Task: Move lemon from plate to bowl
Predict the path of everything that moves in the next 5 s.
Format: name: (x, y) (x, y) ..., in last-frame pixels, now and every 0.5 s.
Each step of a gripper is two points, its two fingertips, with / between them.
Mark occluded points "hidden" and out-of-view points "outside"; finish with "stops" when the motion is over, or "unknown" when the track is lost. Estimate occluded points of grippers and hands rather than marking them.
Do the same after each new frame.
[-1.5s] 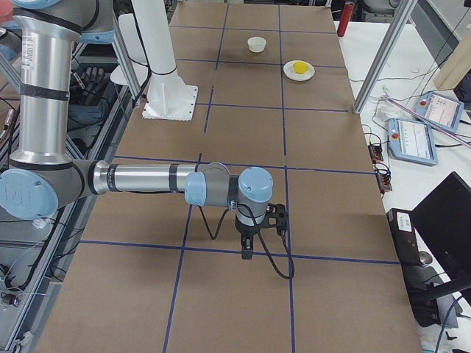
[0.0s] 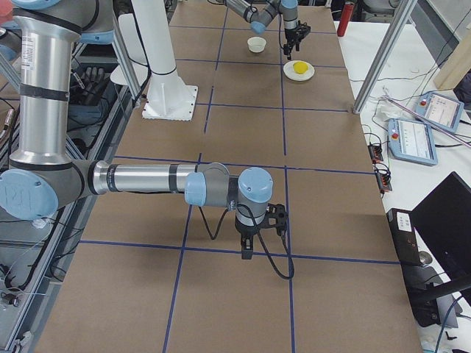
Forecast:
yellow lemon: (300, 67) (300, 67) (300, 67) (301, 67) (295, 61) (283, 49) (271, 37) (265, 36) (261, 40) (258, 43) (258, 43)
right gripper: (289, 60)/(297, 51) (292, 63)/(300, 55) (295, 67)/(303, 59) (298, 70)/(304, 62) (293, 65)/(298, 58) (282, 53)/(285, 46) (271, 41)/(272, 34) (266, 39)/(266, 33) (262, 41)/(262, 35) (258, 41)/(258, 35) (257, 31)/(259, 25)

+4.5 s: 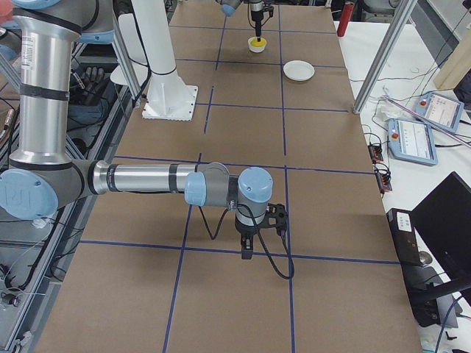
right gripper: (258, 42)/(258, 36) (257, 32)/(259, 25) (257, 26)/(259, 18) outside outside outside outside outside outside outside outside

